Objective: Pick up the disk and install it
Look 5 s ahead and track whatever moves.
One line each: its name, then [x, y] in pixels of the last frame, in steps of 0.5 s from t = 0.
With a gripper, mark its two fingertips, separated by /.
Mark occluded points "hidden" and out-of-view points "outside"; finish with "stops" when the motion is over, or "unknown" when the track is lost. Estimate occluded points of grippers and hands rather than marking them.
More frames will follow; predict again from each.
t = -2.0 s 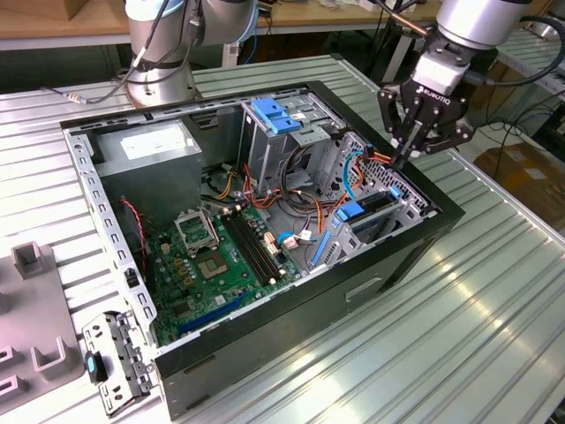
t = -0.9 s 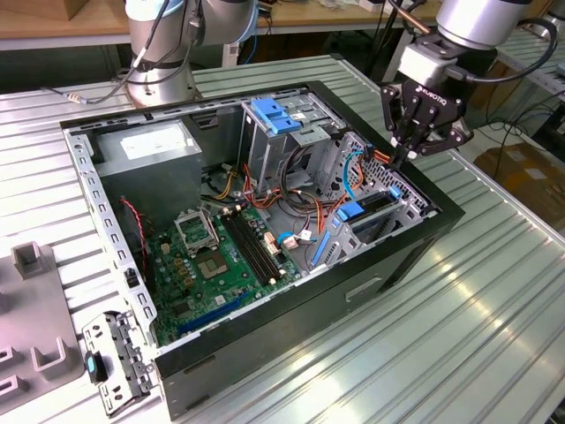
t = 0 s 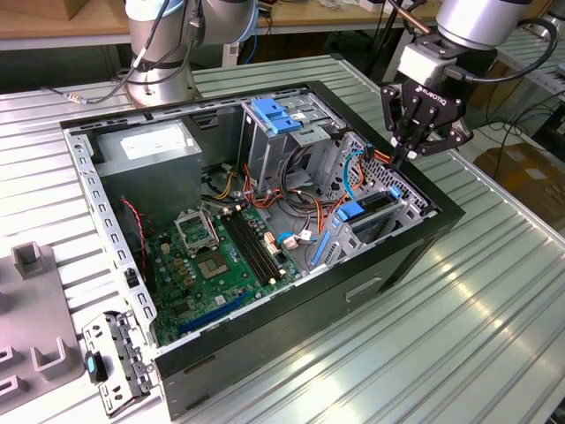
gripper: [397, 160]/[401, 163] [395, 161]/[398, 164] [390, 164]/[393, 167] [390, 164]/[393, 167] [390, 164]/[393, 167] [389, 164]/[393, 167] [385, 167]/[389, 170] [381, 173]/[384, 175] [381, 177]/[384, 180] [383, 182]/[386, 185] [382, 184]/[386, 187]

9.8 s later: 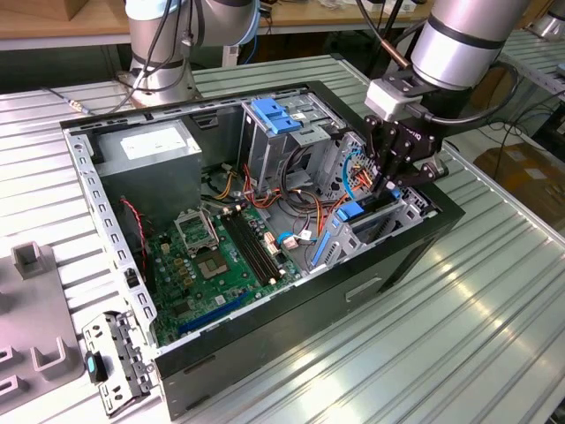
gripper: [379, 189]/[382, 192] [379, 189]/[382, 192] [381, 181]/[387, 188] [384, 185]/[384, 185] [384, 185]/[384, 185] [384, 185]/[384, 185] [383, 185]/[383, 185] [378, 187]/[378, 187] [379, 183]/[379, 184] [387, 170]/[387, 171] [386, 164]/[386, 165]

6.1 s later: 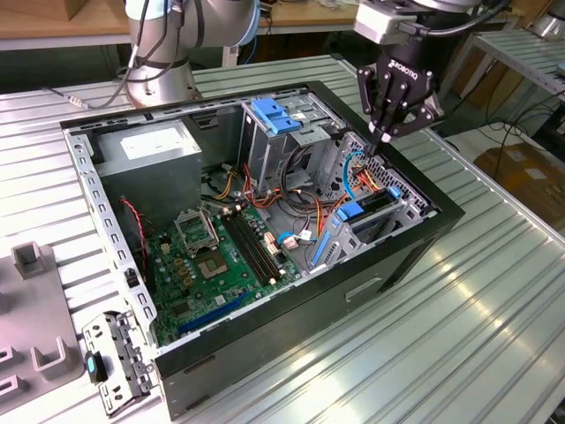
gripper: [377, 150]/[377, 151] [372, 144]/[372, 144] [372, 145]/[372, 145] [369, 143]/[373, 146] [368, 140]/[375, 145] [365, 137]/[373, 141] [365, 139]/[372, 143] [367, 144]/[374, 147] [367, 146]/[374, 150] [362, 148]/[369, 152] [369, 150]/[376, 153]

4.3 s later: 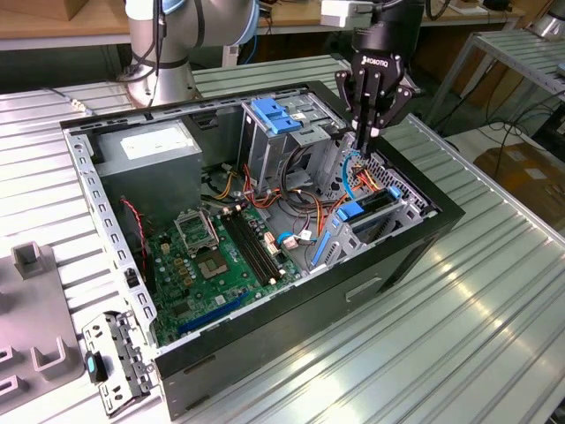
gripper: [363, 147]/[370, 151] [365, 150]/[373, 153] [373, 152]/[374, 152] [377, 153]/[378, 154] [376, 155]/[381, 156] [372, 155]/[381, 157] [374, 156]/[377, 157] [372, 159]/[375, 161] [365, 166]/[368, 167] stops

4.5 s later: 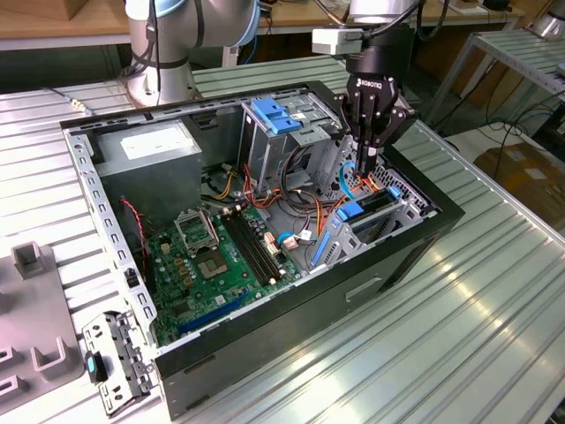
gripper: [366, 167]/[369, 169] [366, 168]/[369, 169] [366, 172]/[370, 174] [370, 180]/[373, 181] [369, 183]/[372, 184] stops

